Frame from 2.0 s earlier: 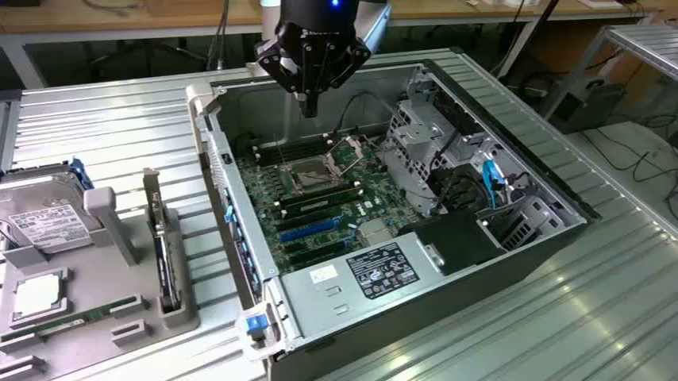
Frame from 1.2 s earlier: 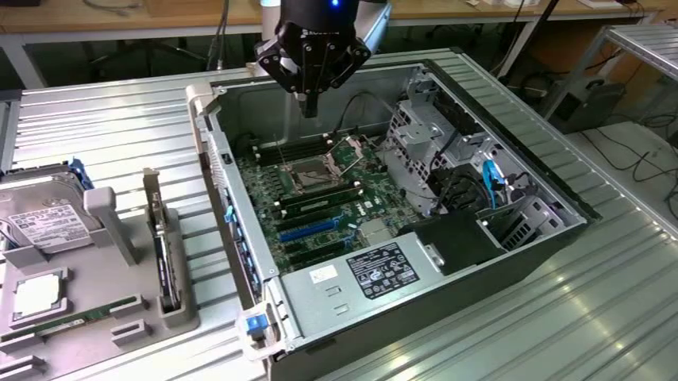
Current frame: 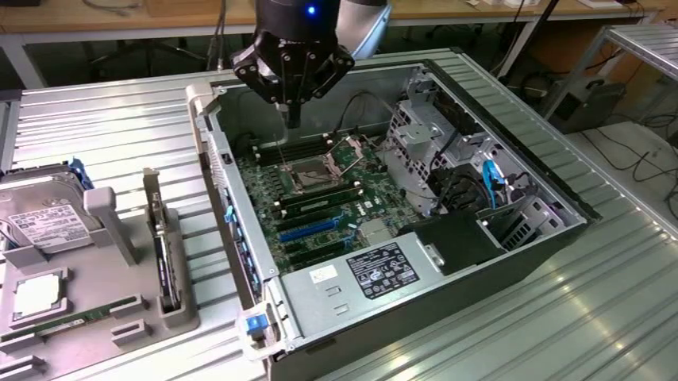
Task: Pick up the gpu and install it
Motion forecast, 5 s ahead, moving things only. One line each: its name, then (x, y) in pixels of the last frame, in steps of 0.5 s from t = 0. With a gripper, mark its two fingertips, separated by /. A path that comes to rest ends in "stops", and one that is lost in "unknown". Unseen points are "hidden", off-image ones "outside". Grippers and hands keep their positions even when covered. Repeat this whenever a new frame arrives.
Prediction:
gripper: (293, 122)/(292, 122) (273, 132)/(273, 132) (249, 140)/(249, 140) (228, 148)/(228, 149) (200, 160)/(199, 160) (179, 169)/(179, 169) (159, 180)/(158, 180) (151, 192)/(150, 192) (145, 196)/(145, 196) stops

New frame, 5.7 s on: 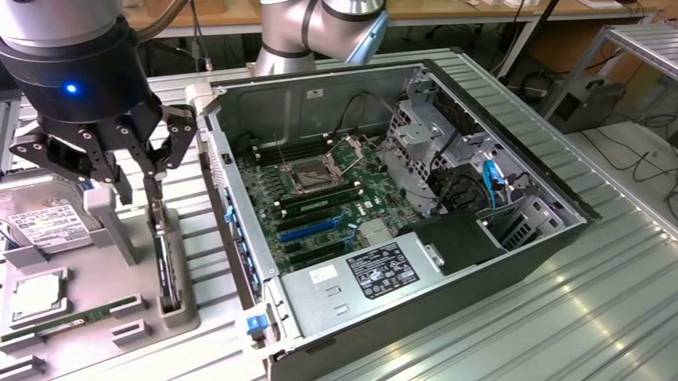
gripper: (156, 194)/(133, 198) (161, 197)/(127, 203) (158, 206)/(124, 213) (160, 211)/(127, 218) (162, 218)/(130, 224) (167, 230)/(136, 237) (168, 236)/(138, 242) (172, 240)/(142, 246) (175, 244)/(146, 250) (176, 249)/(148, 255) (177, 252)/(149, 258)

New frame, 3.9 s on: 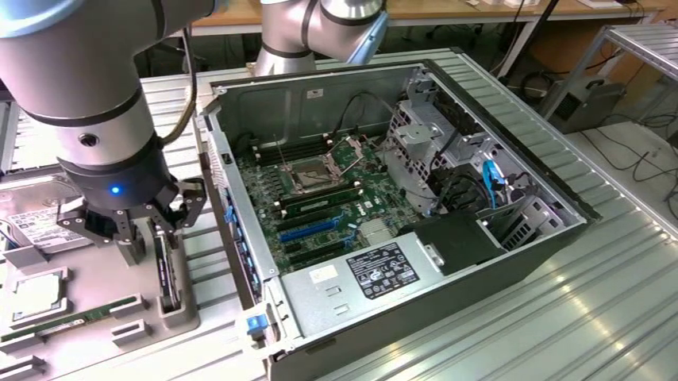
gripper: (174, 243)/(145, 249) (176, 248)/(148, 254) (177, 252)/(150, 258) (174, 253)/(147, 259) (174, 253)/(147, 259) (174, 254)/(147, 260) (171, 255)/(151, 259) stops

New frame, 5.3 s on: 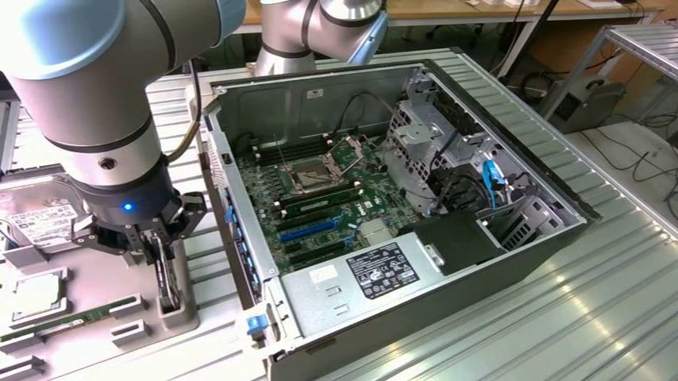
graphics card: (162, 254) (161, 253) (158, 248) (154, 242) (148, 233) (142, 223) (135, 210) (129, 196) (132, 184) (151, 171) (176, 160)
gripper: (168, 255)/(154, 259) (167, 254)/(153, 258) (164, 248)/(150, 252) (160, 238)/(145, 242) (155, 226)/(139, 230) (149, 214)/(133, 217) (144, 202)/(127, 206) (139, 189)/(121, 193) (140, 177)/(121, 181) (157, 164)/(138, 168) (184, 150)/(164, 154)

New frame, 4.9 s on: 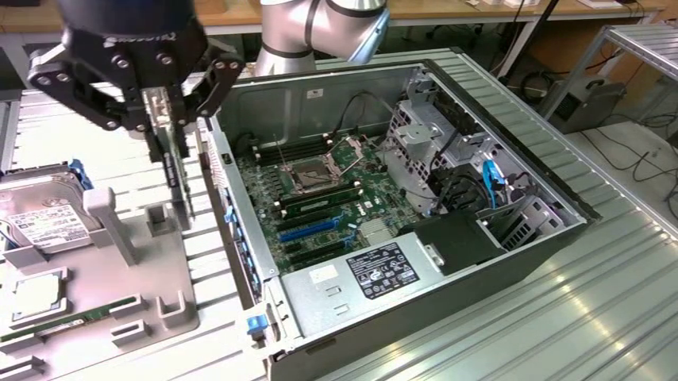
graphics card: (171, 161) (197, 156) (223, 151) (249, 146) (274, 142) (295, 142) (316, 141) (335, 140) (349, 140) (355, 141) (356, 141)
gripper: (177, 154)/(157, 157) (204, 140)/(185, 144) (228, 133)/(210, 136) (253, 128)/(235, 131) (276, 125)/(260, 128) (296, 124)/(281, 127) (315, 125)/(300, 127) (336, 126)/(323, 128) (352, 127)/(340, 129) (362, 129)/(350, 131) (362, 129)/(350, 131)

